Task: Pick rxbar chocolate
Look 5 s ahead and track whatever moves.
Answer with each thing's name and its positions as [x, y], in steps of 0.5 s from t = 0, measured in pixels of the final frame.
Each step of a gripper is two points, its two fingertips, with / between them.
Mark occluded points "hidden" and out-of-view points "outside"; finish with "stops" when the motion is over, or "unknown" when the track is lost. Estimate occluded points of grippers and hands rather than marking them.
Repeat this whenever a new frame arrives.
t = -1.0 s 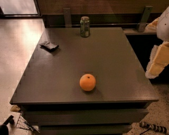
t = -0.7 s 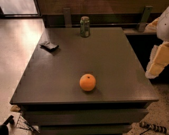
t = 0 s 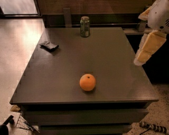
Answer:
robot gripper: [137, 64]/[139, 17] [110, 53]/[121, 14] [83, 42]/[104, 10] [73, 40]/[97, 13] [70, 40]/[93, 14] [62, 43]/[83, 19] [54, 46]/[74, 24] [45, 48]/[66, 29] [39, 51]/[59, 33] [41, 54]/[60, 36] [42, 56]/[61, 39]

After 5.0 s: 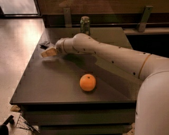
robot gripper: [42, 56]/[61, 39] [44, 53]/[58, 40] [46, 50]/[56, 40] [48, 48]/[54, 41] stops

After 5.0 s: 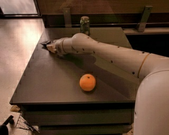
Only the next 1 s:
dark chocolate RXBAR: [49, 45] [46, 40] [44, 33]
robot gripper: [48, 47]/[53, 41] [45, 42]/[51, 36] [42, 35]/[48, 29]

